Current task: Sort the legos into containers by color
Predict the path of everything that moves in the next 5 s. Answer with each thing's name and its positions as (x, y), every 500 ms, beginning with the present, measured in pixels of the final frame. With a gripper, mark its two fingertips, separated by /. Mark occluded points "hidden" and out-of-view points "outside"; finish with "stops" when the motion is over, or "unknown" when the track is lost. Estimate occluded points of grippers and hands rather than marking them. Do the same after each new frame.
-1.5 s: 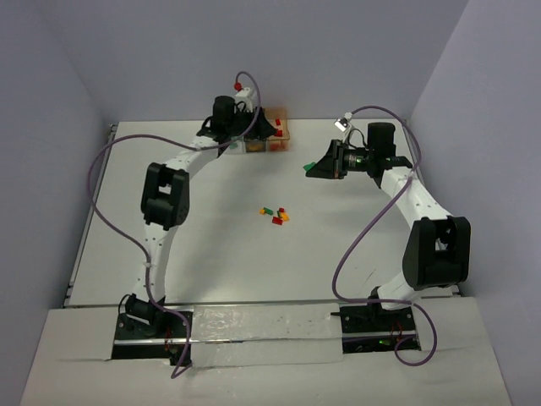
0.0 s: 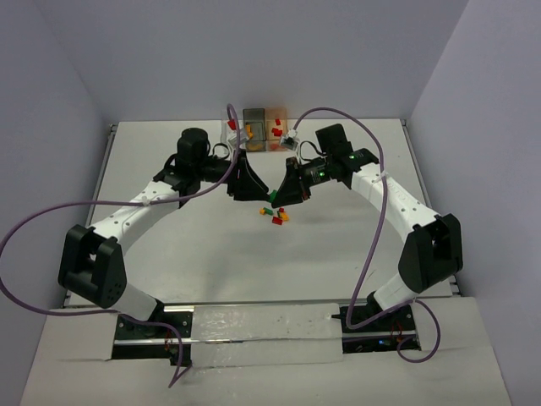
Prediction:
large green lego piece: (272, 195) (273, 196) (263, 182) (248, 159) (232, 136) stops
robot's left gripper: (269, 190)/(270, 197) (270, 195)/(270, 197) (256, 183)/(256, 183) (227, 132)/(228, 132) (225, 123)/(227, 123) (218, 124)/(234, 125) (191, 105)/(213, 106) (177, 123)/(200, 122) (180, 127)/(204, 125) (184, 134)/(207, 134) (192, 156)/(212, 159)
robot's right gripper: (271, 205)/(272, 203) (271, 205)/(271, 203) (272, 202)/(272, 201) (279, 189)/(280, 187) (282, 163)/(284, 162) (276, 116)/(279, 115) (254, 128)/(258, 127) (251, 125)/(255, 125) (242, 123)/(258, 120) (242, 111)/(258, 107) (277, 153)/(281, 150)

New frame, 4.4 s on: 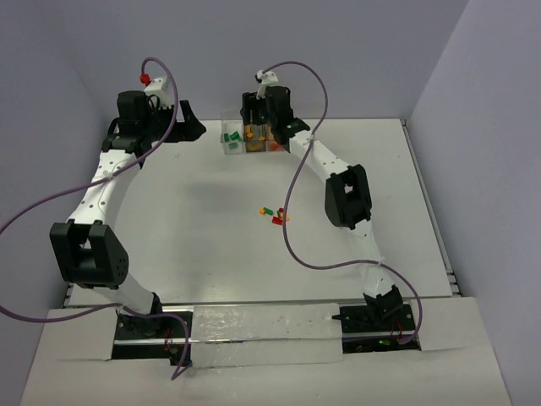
small yellow lego brick: (262, 211) (262, 211) (262, 211) (262, 211) (262, 211) (261, 210) (255, 204) (246, 192) hidden hidden hidden
flat green lego brick: (268, 211) (268, 211) (268, 211) hidden hidden hidden hidden (245, 190) (244, 192) (244, 194) (249, 191)
robot's left gripper: (182, 129)/(205, 129) (192, 157)/(212, 159) (192, 154)/(213, 157) (192, 153)/(212, 157) (192, 153)/(212, 157) (193, 154)/(213, 158) (201, 165)/(217, 166) (221, 173)/(237, 183) (231, 178)/(242, 190) (236, 184)/(243, 191) (240, 185)/(243, 187)
robot's right gripper: (241, 112)/(259, 108) (275, 139)/(280, 136) (273, 206)/(277, 200) (270, 214)/(274, 210) (268, 214)/(272, 208) (268, 213)/(270, 210) (262, 204)/(263, 203) (246, 194)/(247, 193) stops

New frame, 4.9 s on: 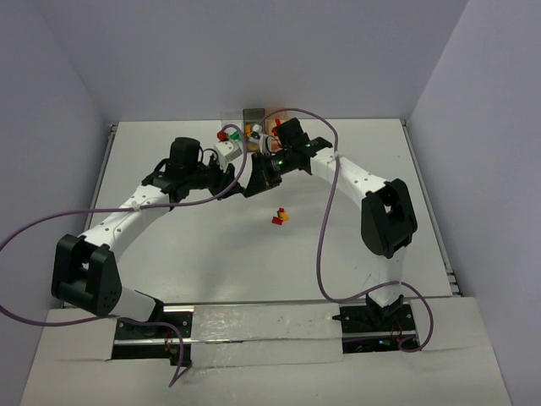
flat green lego brick: (244, 193) (266, 185) (281, 180) (283, 174) (281, 153) (254, 134) (238, 129) (234, 134) stops
robot's left gripper: (240, 186)/(242, 189) (242, 175)/(245, 178) (245, 123)/(248, 125) (252, 124)/(255, 125) (239, 112)/(258, 118) (167, 107)/(192, 107) (152, 136)/(177, 131) (153, 138)/(177, 132) (153, 138)/(178, 133) (163, 148)/(186, 149) (167, 149)/(189, 152)
robot's right gripper: (246, 194)/(247, 194) (253, 186)/(254, 186) (283, 185)/(284, 185) (286, 177)/(287, 177) (285, 166)/(287, 166) (256, 130)/(258, 130) (235, 131)/(237, 131) (228, 132)/(239, 132) (221, 131)/(243, 128) (262, 149)/(283, 137) (291, 206)/(301, 198)

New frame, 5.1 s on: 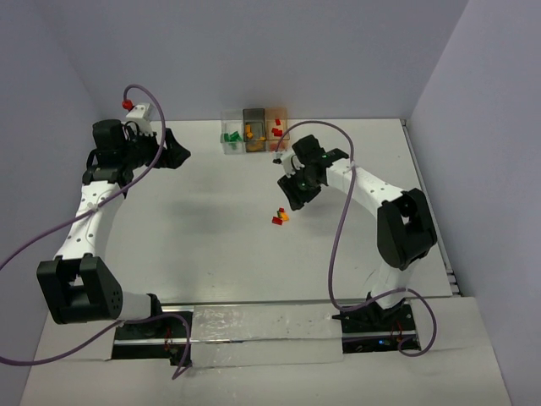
small red lego brick: (281, 210) hidden hidden hidden hidden hidden hidden hidden (278, 131) stops
robot's right gripper: (292, 209)/(301, 201) (285, 216)/(293, 208) (281, 211)/(287, 206) (281, 208)/(284, 205) (280, 202)/(282, 200) (281, 111)/(284, 110) (273, 129)/(283, 126) (273, 133)/(282, 128) (275, 203)/(280, 200) (277, 218)/(280, 216) (277, 214)/(281, 212)

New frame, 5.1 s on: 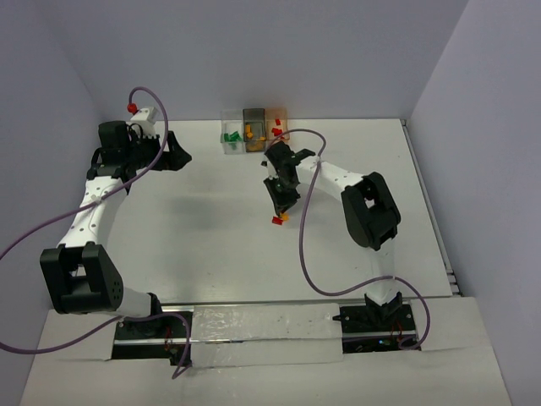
long yellow lego piece: (284, 217) (285, 215) (280, 203) (264, 180) (251, 172) (252, 171) (250, 174) (248, 178) (248, 178) (249, 174) (249, 144)
tiny green lego piece: (279, 213) hidden hidden hidden (254, 167) (255, 167) (254, 169) (251, 173) (250, 173) (253, 172) (270, 165)
robot's left gripper: (168, 155)/(190, 157) (168, 155)/(190, 157) (169, 156)/(191, 157) (201, 174)/(213, 179) (233, 173)/(240, 184) (241, 167)/(246, 179) (244, 165)/(248, 178) (248, 167)/(251, 179) (249, 174)/(250, 179) (248, 173)/(249, 178) (244, 149)/(246, 152)
robot's right gripper: (278, 213)/(282, 212) (279, 215)/(281, 214) (279, 206)/(280, 205) (261, 176)/(262, 176) (254, 164)/(254, 165) (255, 167)/(255, 168) (253, 170)/(253, 171) (250, 174)/(250, 175) (250, 174)/(250, 175) (254, 171)/(254, 172) (273, 158)/(273, 159)

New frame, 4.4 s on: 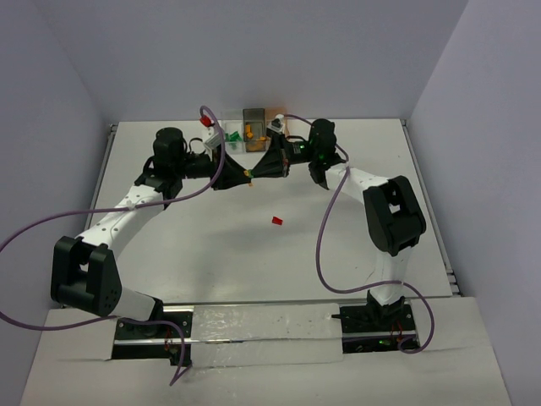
long yellow lego piece: (249, 178) (249, 148) (249, 123) (251, 133) (249, 132) hidden hidden hidden hidden (249, 132) (249, 132)
tiny green lego piece: (251, 173) (267, 166) (282, 160) (287, 161) hidden hidden hidden hidden hidden (231, 139) (231, 139)
robot's left gripper: (249, 174)/(250, 179) (243, 163)/(245, 166) (246, 113)/(250, 114) (243, 119)/(256, 123) (193, 98)/(214, 97) (140, 132)/(164, 129) (144, 140)/(167, 136) (142, 140)/(165, 136) (147, 143)/(170, 141) (165, 149)/(185, 152) (169, 150)/(189, 154)
robot's right gripper: (252, 173)/(252, 173) (269, 160)/(269, 160) (283, 160)/(283, 160) (288, 160)/(289, 160) (257, 123)/(258, 123) (245, 140)/(246, 140) (234, 122)/(235, 121) (224, 126)/(237, 119) (224, 126)/(241, 116) (272, 157)/(286, 143) (276, 213)/(287, 198)

